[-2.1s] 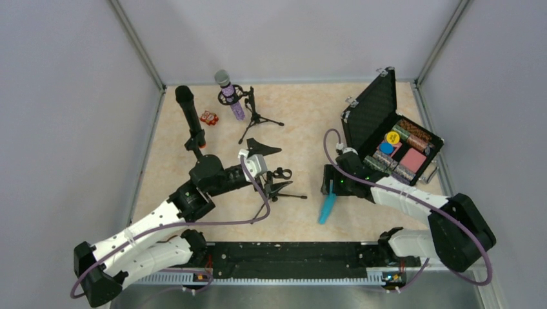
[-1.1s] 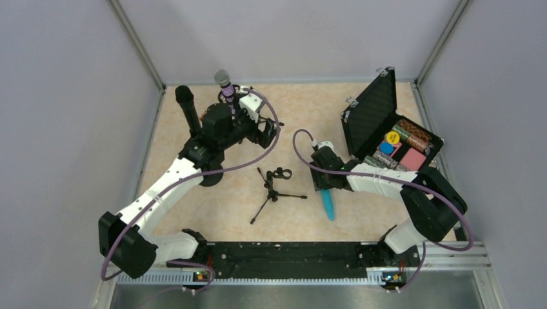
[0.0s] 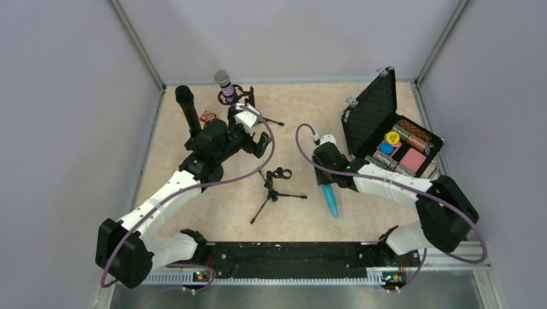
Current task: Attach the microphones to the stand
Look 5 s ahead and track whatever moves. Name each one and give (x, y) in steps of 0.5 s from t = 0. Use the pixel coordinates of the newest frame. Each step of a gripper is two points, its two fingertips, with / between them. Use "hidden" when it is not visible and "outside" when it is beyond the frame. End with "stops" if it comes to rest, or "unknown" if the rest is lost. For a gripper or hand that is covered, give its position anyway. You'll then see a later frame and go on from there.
blue microphone: (327, 188) (327, 168) (331, 157) (326, 150) (316, 143) (305, 141) (299, 143) (295, 146) (292, 149) stops
robot's right gripper: (319, 177)/(326, 175) (319, 162)/(327, 160) (323, 152)/(330, 146) (320, 150)/(326, 142) (309, 142)/(314, 134) (298, 137)/(302, 129) (289, 142)/(293, 134) (288, 146)/(292, 138) (286, 148)/(289, 140) (282, 151)/(286, 143) (281, 152)/(285, 144)

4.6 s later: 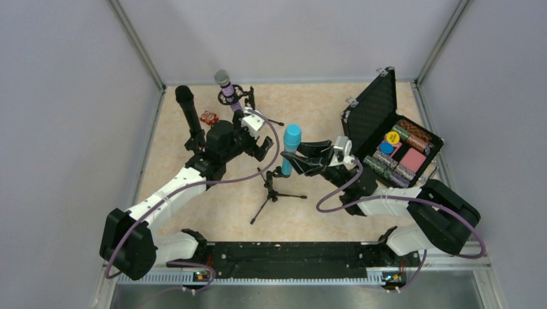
robot's left gripper: (254, 125)/(273, 142) (254, 125)/(273, 142) (254, 125)/(273, 142) (253, 125)/(272, 142) (254, 123)/(273, 140) (254, 138)/(271, 160) (264, 163)/(274, 186) (275, 170)/(281, 188) (275, 170)/(281, 183) (278, 169)/(283, 178) (278, 167)/(283, 176)
robot's right gripper: (282, 151)/(286, 143) (281, 152)/(285, 144) (279, 164)/(288, 149) (283, 170)/(294, 147) (301, 172)/(316, 151) (305, 192)/(320, 175) (307, 198)/(322, 182) (307, 199)/(322, 184) (305, 199)/(321, 185) (305, 203)/(320, 189) (299, 198)/(313, 182)

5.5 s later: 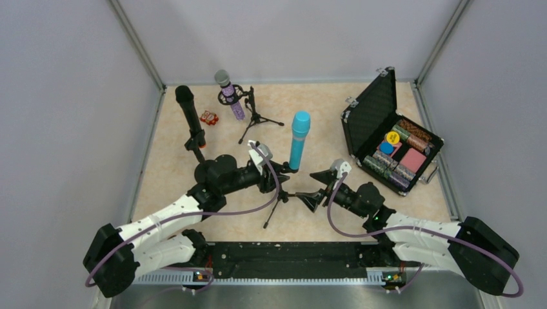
blue microphone: (298, 140) (315, 142) (321, 142) (331, 138) (333, 131) (331, 128) (322, 129) (320, 127) (310, 116) (298, 96) (289, 79)
black tripod stand with ring clip: (286, 192) (300, 193) (306, 191) (303, 191) (302, 188) (303, 188) (302, 189) (298, 185) (299, 175) (289, 166) (280, 155)
robot's left gripper: (284, 168)/(290, 176) (303, 169)/(308, 179) (308, 167)/(313, 177) (309, 163)/(315, 174) (309, 158)/(315, 169) (308, 155)/(314, 166) (303, 156)/(309, 167) (300, 150)/(306, 162) (294, 140)/(301, 152) (284, 129)/(293, 136) (276, 115)/(286, 121)
robot's right gripper: (296, 192)/(309, 174) (287, 195)/(296, 178) (292, 185)/(296, 178) (292, 184)/(293, 182) (291, 185)/(292, 183) (292, 185)/(293, 183) (291, 185)/(292, 183) (290, 192)/(296, 182) (291, 191)/(304, 172) (298, 195)/(312, 179) (299, 197)/(313, 181)

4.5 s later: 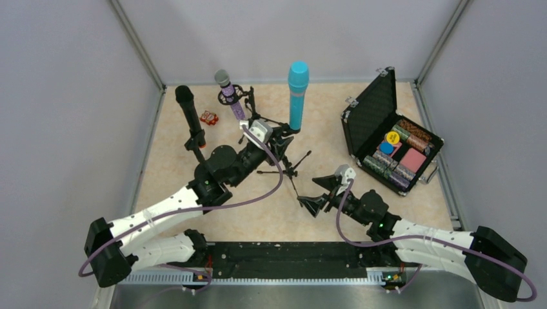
blue microphone: (297, 95) (289, 79) (296, 81) (303, 82) (309, 84) stops
black tripod stand with ring clip: (288, 166) (280, 154) stops
robot's left gripper: (283, 128)/(292, 135) (277, 115)/(286, 120) (280, 116)/(289, 122) (283, 117)/(293, 124) (277, 111)/(294, 124) (271, 112)/(291, 127) (255, 146)/(277, 159) (239, 173)/(262, 177) (207, 178)/(232, 171) (195, 165)/(221, 161) (195, 165)/(219, 164)
robot's right gripper: (298, 196)/(312, 179) (299, 197)/(313, 181) (299, 199)/(313, 183) (299, 200)/(313, 183) (299, 200)/(313, 183) (298, 201)/(312, 184) (300, 200)/(316, 185) (304, 190)/(323, 181) (324, 168)/(346, 164) (350, 158)/(375, 159) (360, 167)/(386, 168)

